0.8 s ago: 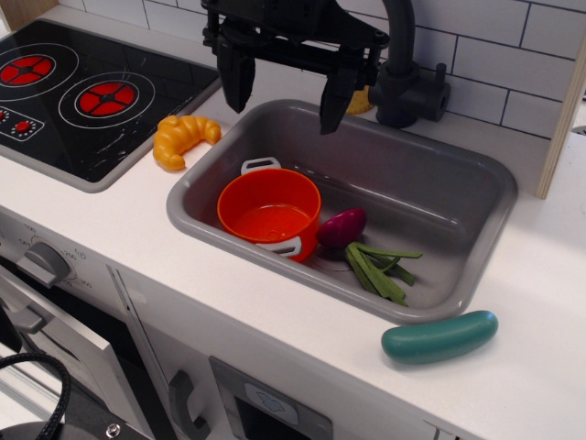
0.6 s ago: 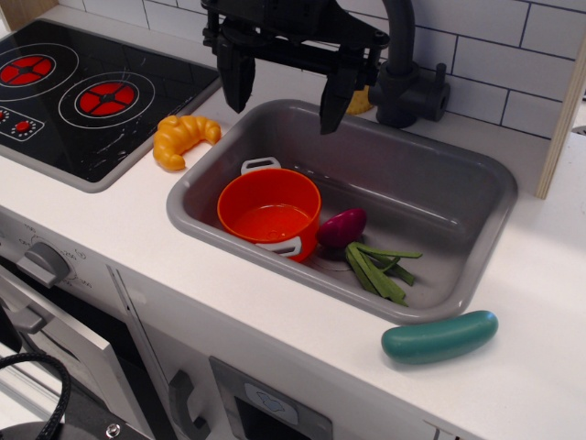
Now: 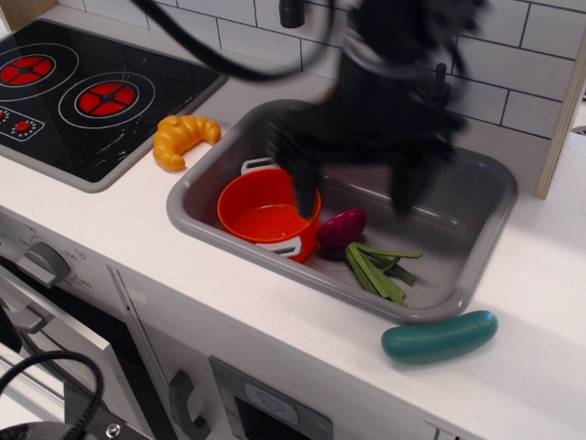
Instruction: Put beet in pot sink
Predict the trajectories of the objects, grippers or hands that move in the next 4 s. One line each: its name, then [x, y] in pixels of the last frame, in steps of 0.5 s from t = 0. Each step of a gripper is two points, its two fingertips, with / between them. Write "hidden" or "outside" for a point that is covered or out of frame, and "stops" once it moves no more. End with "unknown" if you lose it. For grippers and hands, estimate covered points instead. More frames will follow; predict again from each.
purple toy beet with green leaves: [363, 252] [363, 252] [363, 252] [363, 252] [363, 252] [380, 237] [396, 222] [352, 203] [309, 184]
black robot gripper: [307, 217]/[402, 215] [371, 255]/[450, 239] [364, 251]/[430, 221] [355, 277]/[411, 242] [364, 280]/[386, 264] [384, 263]/[403, 253] [404, 246]/[419, 241] [363, 224]/[379, 216] [323, 201]/[338, 191]

